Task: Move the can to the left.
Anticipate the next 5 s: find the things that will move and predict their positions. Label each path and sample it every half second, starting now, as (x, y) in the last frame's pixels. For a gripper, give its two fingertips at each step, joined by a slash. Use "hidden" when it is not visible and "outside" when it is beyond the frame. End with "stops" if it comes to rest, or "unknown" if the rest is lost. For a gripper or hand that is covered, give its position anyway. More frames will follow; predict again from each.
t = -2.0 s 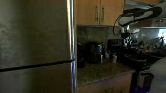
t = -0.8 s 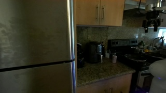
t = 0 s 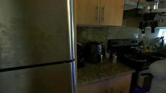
gripper: (152, 33)/(143, 34) (141, 41)/(132, 40) (139, 41)/(130, 41) (130, 45)/(122, 44) (129, 47)/(122, 46) (124, 51)/(118, 49) (125, 52)/(118, 51) (122, 54)/(116, 53) (121, 54)/(115, 53) (119, 57)/(114, 55) (118, 58)/(113, 56)

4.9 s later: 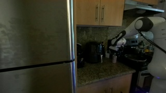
pink drink can: (114, 59) (114, 59) (115, 58) (118, 56) (122, 55) (119, 54) (115, 54) (108, 56) (102, 59) (96, 60) (95, 63)
gripper: (118, 57)/(113, 55) (117, 59)/(113, 56) (116, 59)/(113, 57) (121, 55)/(117, 54) (126, 53)/(121, 53) (122, 53)/(116, 53) (119, 52)/(114, 51) (108, 55)/(103, 55) (105, 56)/(100, 56) (97, 58)/(92, 58) (96, 60)/(92, 61)

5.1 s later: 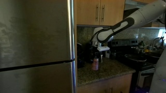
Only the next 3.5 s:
pink drink can: (95, 64) (92, 65) (91, 68) (89, 73) (86, 72) (84, 72) stops
gripper: (96, 61)/(92, 63) (93, 62)/(89, 63) (93, 65)/(89, 66) (89, 70)/(85, 72) (86, 69)/(83, 71) (85, 69)/(81, 71) (85, 67)/(80, 70) (86, 59)/(81, 62)

